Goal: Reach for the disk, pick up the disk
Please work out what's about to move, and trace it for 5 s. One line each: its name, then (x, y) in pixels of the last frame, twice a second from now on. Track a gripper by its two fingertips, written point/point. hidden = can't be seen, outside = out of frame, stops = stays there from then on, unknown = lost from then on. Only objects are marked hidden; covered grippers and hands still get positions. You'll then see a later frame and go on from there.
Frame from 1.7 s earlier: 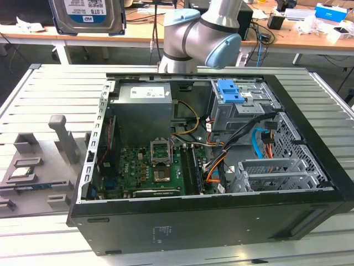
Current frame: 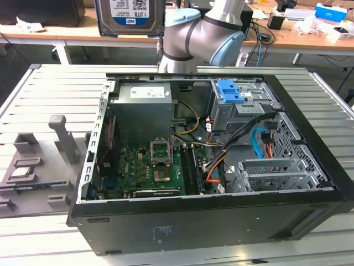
hard disk in blue caddy: (130, 8) (142, 8) (154, 9) (166, 9) (177, 9) (184, 10) (192, 10) (199, 11) (202, 13) (202, 18) (202, 22)
gripper: outside outside outside outside outside outside outside outside outside outside outside/(187, 4)

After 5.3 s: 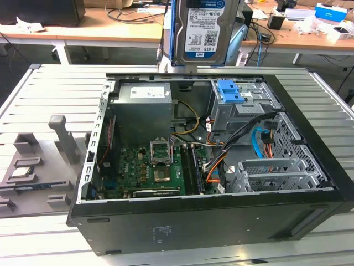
hard disk in blue caddy: (202, 25) (202, 30) (202, 33) (203, 35) (205, 37) (206, 40) (207, 43) (208, 45) (209, 48) (211, 51) (212, 55)
gripper: (185, 3)/(188, 9) (185, 10)/(188, 16) (185, 15)/(188, 21) (186, 18)/(188, 24) (187, 22)/(189, 28) (187, 24)/(190, 30) (188, 26)/(190, 33) (188, 29)/(191, 36) (189, 32)/(192, 39) (190, 34)/(193, 42) (191, 38)/(194, 46)

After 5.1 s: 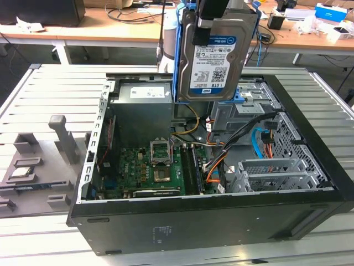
hard disk in blue caddy: (212, 56) (213, 58) (214, 60) (216, 64) (218, 69) (220, 73) (223, 80) (226, 87) (229, 95) (232, 103) (234, 111)
gripper: (191, 38)/(194, 46) (192, 41)/(195, 49) (192, 43)/(196, 52) (193, 47)/(197, 56) (194, 51)/(198, 60) (196, 55)/(199, 65) (197, 60)/(201, 71) (199, 68)/(204, 80) (201, 76)/(206, 89) (204, 84)/(209, 99) (205, 90)/(210, 106)

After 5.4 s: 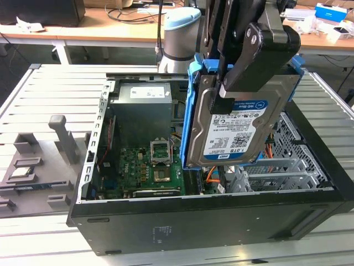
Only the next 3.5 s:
hard disk in blue caddy: (236, 117) (252, 118) (269, 118) (287, 118) (301, 118) (312, 119) (320, 122) (314, 126)
gripper: (207, 98)/(213, 114) (224, 100)/(231, 115) (241, 100)/(249, 115) (260, 100)/(269, 115) (272, 100)/(282, 115) (290, 100)/(302, 115) (293, 105)/(304, 120) (289, 111)/(299, 125)

